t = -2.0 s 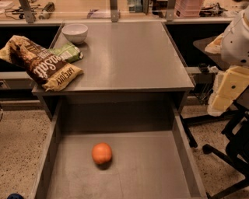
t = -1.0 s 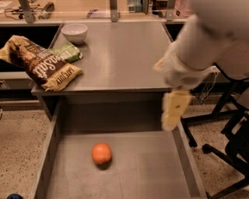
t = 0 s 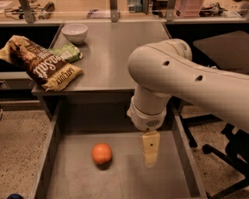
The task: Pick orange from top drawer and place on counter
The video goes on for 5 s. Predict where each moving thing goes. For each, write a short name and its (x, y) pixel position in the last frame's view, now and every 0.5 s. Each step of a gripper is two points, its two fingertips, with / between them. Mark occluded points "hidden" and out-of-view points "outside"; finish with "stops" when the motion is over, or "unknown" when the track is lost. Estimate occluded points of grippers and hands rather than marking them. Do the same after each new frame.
orange: (102, 154) (102, 154) (102, 154) (102, 154) (101, 155) (103, 156) (103, 157) stops
robot gripper: (128, 113)/(150, 166) (113, 119)/(133, 169) (98, 125)/(116, 173) (94, 133)/(110, 174) (90, 146)/(101, 174) (89, 152)/(98, 173) (89, 154)/(99, 173) (89, 148)/(102, 176) (86, 138)/(109, 183) (88, 144)/(106, 179) (90, 149)/(103, 175)

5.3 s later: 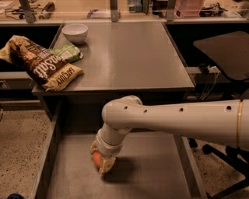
orange: (103, 158) (112, 147) (122, 128) (134, 102) (147, 89) (148, 86) (147, 75) (151, 64) (156, 61) (156, 64) (154, 65)
robot gripper: (92, 153)/(102, 173) (100, 141)/(110, 162) (110, 123)/(120, 142) (122, 99)/(132, 116) (135, 84)/(143, 104) (136, 80)/(143, 100) (135, 68)/(142, 89) (142, 57)/(144, 76) (150, 53)/(147, 70) (151, 54)/(145, 68) (151, 54)/(143, 68)

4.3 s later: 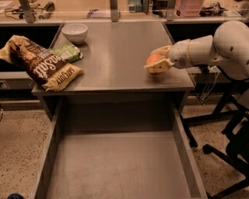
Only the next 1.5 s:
robot gripper: (151, 54)/(145, 68) (151, 54)/(144, 68) (161, 47)/(144, 75) (166, 47)/(149, 77)

